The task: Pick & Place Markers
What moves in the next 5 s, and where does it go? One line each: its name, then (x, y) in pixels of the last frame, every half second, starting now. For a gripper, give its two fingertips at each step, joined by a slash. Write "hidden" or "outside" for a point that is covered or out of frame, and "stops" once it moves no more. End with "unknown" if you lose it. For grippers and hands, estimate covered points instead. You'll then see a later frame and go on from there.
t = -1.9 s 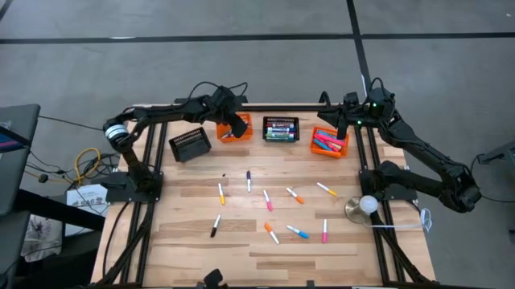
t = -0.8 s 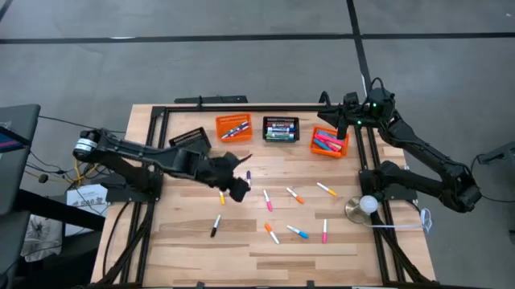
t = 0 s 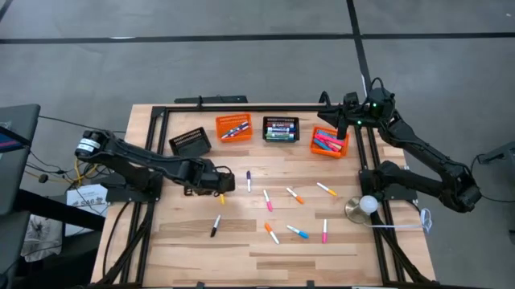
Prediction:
yellow-capped marker: (221, 193) (221, 193) (223, 193) (224, 193) (223, 192) (223, 191) (222, 187) (223, 180) (223, 173) (215, 163) (201, 150)
robot's left gripper: (216, 189)/(224, 188) (220, 189)/(228, 187) (222, 194)/(229, 192) (220, 197)/(228, 195) (220, 197)/(226, 195) (222, 193)/(224, 193) (220, 191)/(222, 191) (222, 186)/(225, 187) (223, 173)/(225, 174) (220, 176)/(222, 177) (200, 154)/(202, 156)

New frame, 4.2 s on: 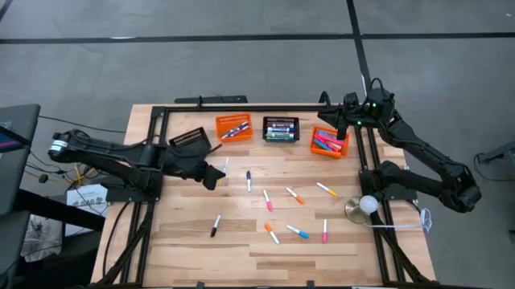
yellow-capped marker: (223, 170) (209, 157) (196, 145) (190, 144) (191, 149) (192, 150) (192, 150) hidden (192, 150) stops
robot's left gripper: (224, 173)/(226, 174) (211, 169)/(213, 170) (195, 147)/(197, 149) (188, 141)/(190, 143) (188, 150)/(190, 152) (187, 149)/(191, 152) (188, 145)/(194, 150) (198, 147)/(204, 150) (218, 185)/(222, 189) (222, 221)/(227, 224) (219, 224)/(224, 226)

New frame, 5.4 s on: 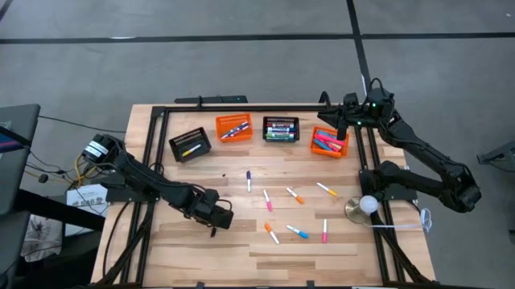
black-capped marker: (216, 226) (216, 226) (216, 226) (211, 225) (212, 223) (217, 207) (223, 203) (226, 190) (228, 170) hidden hidden
robot's left gripper: (216, 222)/(222, 223) (214, 222)/(220, 224) (211, 226)/(217, 227) (209, 224)/(211, 225) (210, 222)/(212, 222) (220, 204)/(222, 205) (238, 203)/(239, 205) (240, 196)/(242, 198) (231, 172)/(233, 172) (204, 147)/(207, 148) (188, 140)/(191, 141)

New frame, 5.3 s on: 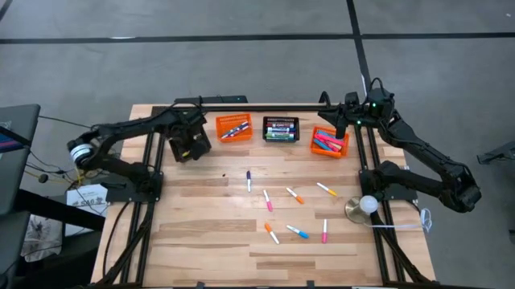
robot's left gripper: (188, 144)/(190, 146) (189, 149)/(190, 150) (191, 147)/(193, 149) (190, 145)/(195, 150) (191, 139)/(195, 144) (216, 141)/(220, 144) (244, 167)/(248, 172) (256, 180)/(259, 185) (261, 172)/(264, 176) (268, 163)/(272, 166) (253, 168)/(260, 168)
robot's right gripper: (318, 113)/(319, 112) (318, 113)/(319, 112) (318, 113)/(319, 112) (318, 113)/(319, 112) (318, 113)/(319, 112) (306, 136)/(306, 134) (302, 151)/(302, 149) (300, 164)/(300, 161) (300, 165)/(300, 163) (300, 157)/(300, 155) (300, 151)/(300, 149)

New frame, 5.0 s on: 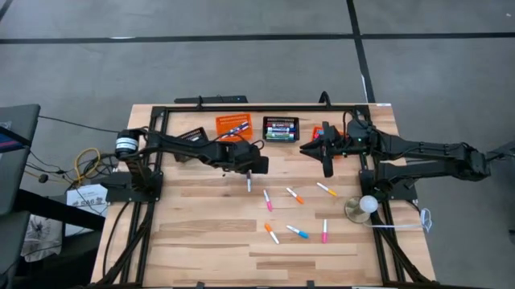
purple-capped marker: (249, 181) (249, 181) (249, 181) (247, 181) (245, 182) (240, 183) stops
robot's left gripper: (253, 168)/(260, 168) (251, 171)/(257, 171) (249, 173)/(256, 173) (248, 176)/(255, 175) (245, 184)/(251, 184) (233, 186)/(240, 186) (232, 185)/(239, 185) stops
robot's right gripper: (300, 151)/(300, 149) (307, 143)/(307, 141) (320, 145)/(320, 143) stops

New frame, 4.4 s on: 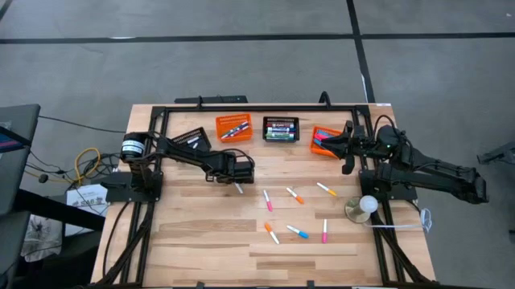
robot's left gripper: (231, 179)/(239, 180) (233, 182)/(240, 182) (231, 183)/(238, 182) (236, 183)/(243, 183) (242, 187)/(247, 192) (238, 186)/(242, 192) (238, 184)/(241, 190) (243, 185)/(246, 191) (239, 185)/(241, 189) (238, 184)/(240, 186) (242, 178)/(243, 180)

